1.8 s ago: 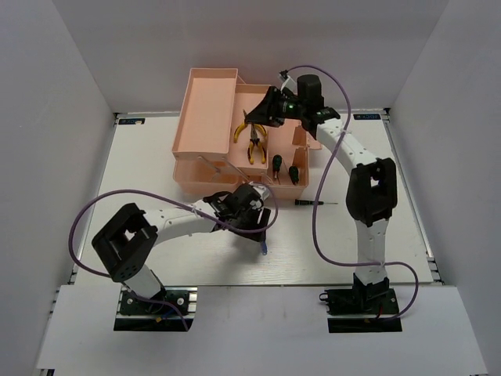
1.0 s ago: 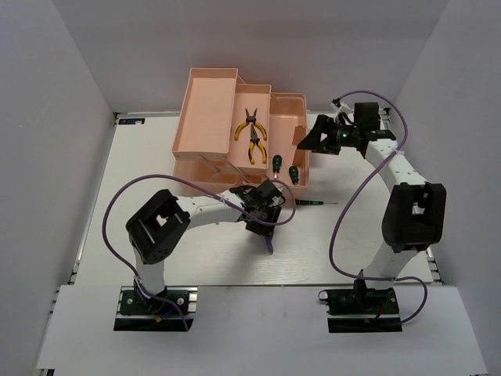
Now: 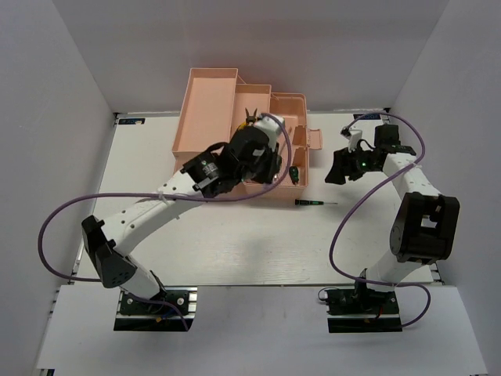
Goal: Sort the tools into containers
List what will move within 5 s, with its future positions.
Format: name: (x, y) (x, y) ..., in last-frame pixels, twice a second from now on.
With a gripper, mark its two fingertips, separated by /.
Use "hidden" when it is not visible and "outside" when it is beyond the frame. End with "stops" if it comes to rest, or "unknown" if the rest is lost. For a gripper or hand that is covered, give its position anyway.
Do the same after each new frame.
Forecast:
blue-handled screwdriver: (277, 155) (201, 114) (196, 117) (189, 115) stops
slim black and green screwdriver: (315, 203) (315, 203) (315, 203) (315, 203) (331, 207) (311, 159) (237, 105) (202, 112) (207, 126) (205, 128) (202, 129)
robot's left gripper: (271, 166)/(275, 168) (205, 112)/(209, 111) (200, 115)/(218, 114) (182, 137)/(202, 136) (171, 159)/(192, 155) (140, 150)/(162, 139) (136, 171)/(153, 158) (162, 173)/(178, 164) (169, 168)/(182, 162) (169, 165)/(183, 160) (139, 177)/(156, 169)
robot's right gripper: (325, 180)/(337, 174) (324, 200)/(329, 188) (321, 206)/(325, 191) (313, 207)/(315, 194) (325, 209)/(325, 209) (330, 157)/(330, 156) (218, 111)/(219, 110) (200, 113)/(206, 110) (217, 115)/(221, 113) (253, 174)/(253, 154) (218, 209)/(211, 191)

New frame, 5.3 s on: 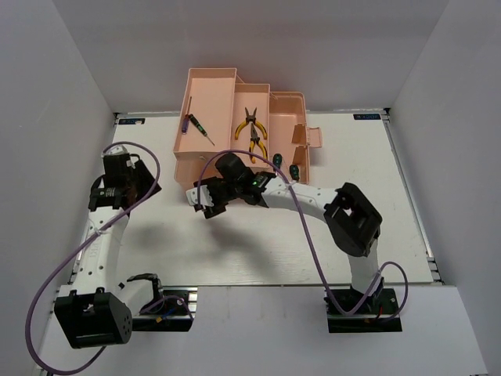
pink cantilever toolbox: (240, 137) (240, 137) (240, 136) (245, 136) (245, 136) (241, 138) (241, 139) (248, 137) (258, 134) (268, 138) (272, 143)
blue-handled screwdriver: (187, 115) (187, 115) (187, 114) (194, 116) (204, 116) (210, 122) (214, 124) hidden hidden hidden hidden
slim black and green screwdriver: (202, 129) (202, 129) (201, 129) (210, 128) (224, 128) (239, 130) (246, 132) (252, 134) (258, 138) (259, 145) (260, 147)
yellow-handled pliers: (250, 125) (250, 125) (250, 123) (256, 121) (263, 121) (267, 127) hidden hidden hidden hidden hidden
yellow-handled needle-nose pliers: (256, 146) (256, 146) (257, 143) (264, 141) (272, 140) hidden hidden hidden hidden hidden hidden
robot's left gripper: (140, 197)/(156, 187) (142, 204)/(158, 193) (150, 212)/(165, 200) (169, 217)/(180, 205) (186, 204)/(192, 192) (196, 175)/(198, 163) (202, 162)/(203, 151) (202, 159)/(203, 148) (207, 133)/(211, 123) (236, 128)/(241, 119) (221, 144)/(229, 136)
robot's right gripper: (202, 209)/(196, 192) (192, 191)/(188, 174) (194, 184)/(194, 184) (204, 186)/(204, 186) (205, 178)/(205, 178) (208, 182)/(208, 182) (205, 186)/(204, 168) (249, 101)/(249, 101) (322, 144)/(322, 144) (306, 163)/(306, 163) (333, 147)/(334, 147)

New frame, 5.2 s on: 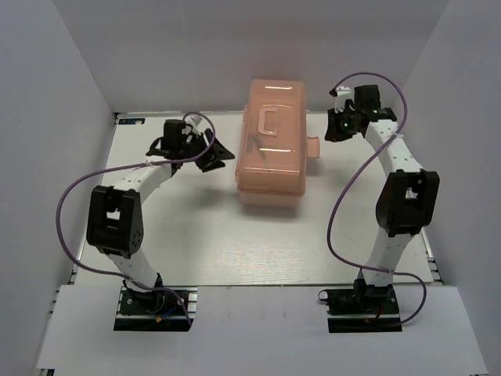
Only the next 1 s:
robot's left gripper: (225, 164)/(234, 156) (237, 180)/(247, 174) (206, 167)/(219, 158)
robot's right gripper: (325, 138)/(327, 138) (306, 137)/(308, 137) (319, 148)/(320, 148)

